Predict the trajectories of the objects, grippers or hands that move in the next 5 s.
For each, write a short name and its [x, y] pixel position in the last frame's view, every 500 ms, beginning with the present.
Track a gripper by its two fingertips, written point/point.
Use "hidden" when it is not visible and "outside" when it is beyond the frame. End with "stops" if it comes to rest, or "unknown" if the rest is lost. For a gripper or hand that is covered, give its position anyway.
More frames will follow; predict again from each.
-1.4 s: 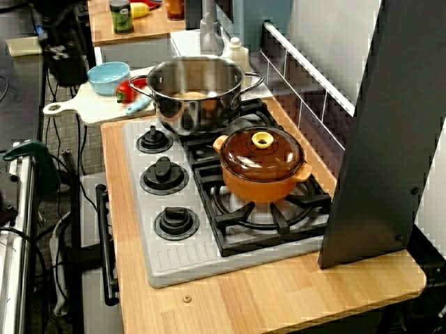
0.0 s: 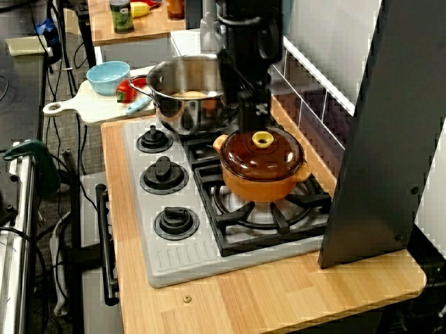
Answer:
glass lid with yellow knob: [262, 153] [262, 153] [262, 153] [262, 153] [262, 153] [262, 153] [261, 154] [261, 154] [258, 148] [256, 132] [254, 106]
black robot gripper: [254, 131]/[232, 106] [275, 145]/[252, 118] [281, 151]/[258, 122] [278, 153]/[255, 124] [280, 154]/[257, 126] [276, 158]/[254, 129] [274, 161]/[252, 133] [264, 153]/[255, 139] [262, 146]/[253, 132] [260, 130]/[252, 117] [256, 104]/[248, 92]

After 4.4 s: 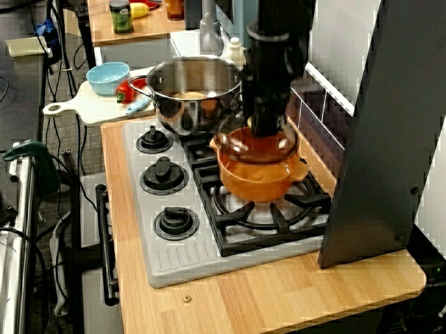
glass lid with yellow knob: [256, 137] [255, 112] [236, 71] [208, 46] [179, 22] [171, 14] [168, 8] [167, 2] [167, 0] [164, 8] [160, 15]
black robot gripper: [261, 136]/[253, 122] [257, 109]/[249, 97] [238, 67]/[232, 56] [209, 42]/[204, 31] [180, 17]/[176, 6] [172, 9]/[168, 1] [169, 2]/[165, 0] outside outside [164, 5]/[161, 0] [162, 10]/[157, 1]

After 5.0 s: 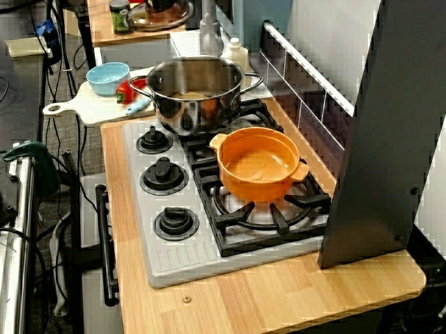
glass lid with yellow knob: [160, 15] [168, 38] [175, 60] [175, 86] [167, 113] [164, 125] [168, 132] [171, 139] [171, 143] [170, 147] [168, 150]
black robot gripper: [162, 10]/[157, 1] [169, 34]/[164, 24] [176, 58]/[171, 47] [175, 84]/[170, 73] [167, 111]/[162, 100] [163, 124]/[158, 113] [168, 132]/[162, 121] [172, 140]/[166, 129] [172, 144]/[166, 133] [170, 147]/[165, 136] [169, 150]/[163, 139]

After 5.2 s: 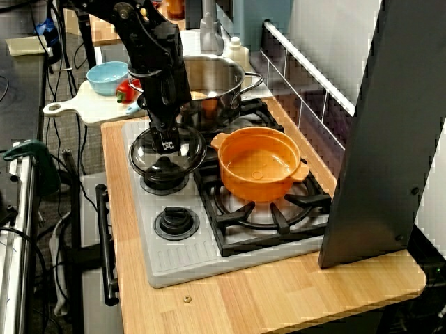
glass lid with yellow knob: [168, 152] [171, 154] [174, 155] [166, 161] [152, 171] [141, 179] stops
black robot gripper: [168, 151]/[162, 140] [172, 154]/[166, 142] [176, 155]/[169, 144] [176, 156]/[169, 141] [176, 159]/[167, 138] [177, 158]/[165, 132] [179, 138]/[167, 114] [192, 135]/[179, 112] [212, 143]/[199, 120] [229, 155]/[215, 130] [242, 168]/[229, 141]

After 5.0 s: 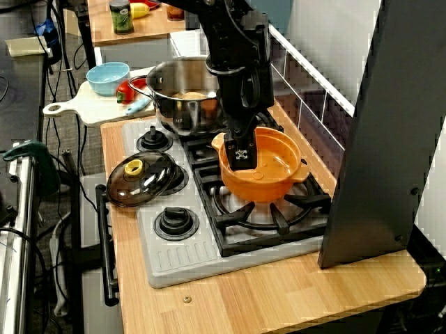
orange pot: [259, 164] [259, 164] [259, 164] [259, 164] [259, 164] [259, 164] [259, 163] [257, 161] [252, 152] [247, 148] [243, 154]
black robot gripper: [242, 168]/[229, 141] [246, 177]/[234, 150] [254, 184]/[242, 156] [259, 194]/[248, 165] [260, 204]/[250, 174] [260, 210]/[251, 179] [259, 202]/[254, 184] [256, 196]/[253, 185] [251, 186]/[248, 176] [245, 182]/[243, 171] [241, 188]/[239, 177]

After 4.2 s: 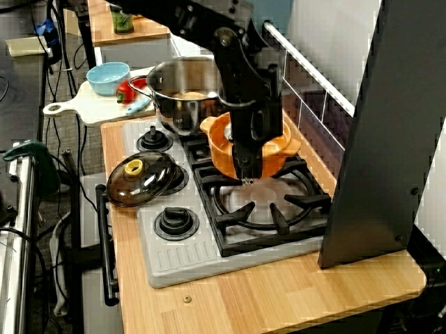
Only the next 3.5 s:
orange pot: [249, 145] [245, 151] [242, 156] [243, 159] [246, 160] [250, 161] [252, 163] [253, 168]
black robot gripper: [248, 178]/[245, 168] [244, 184]/[241, 174] [239, 190]/[237, 180] [241, 193]/[238, 183] [245, 194]/[243, 184] [250, 196]/[247, 185] [253, 200]/[249, 184] [254, 208]/[247, 180]

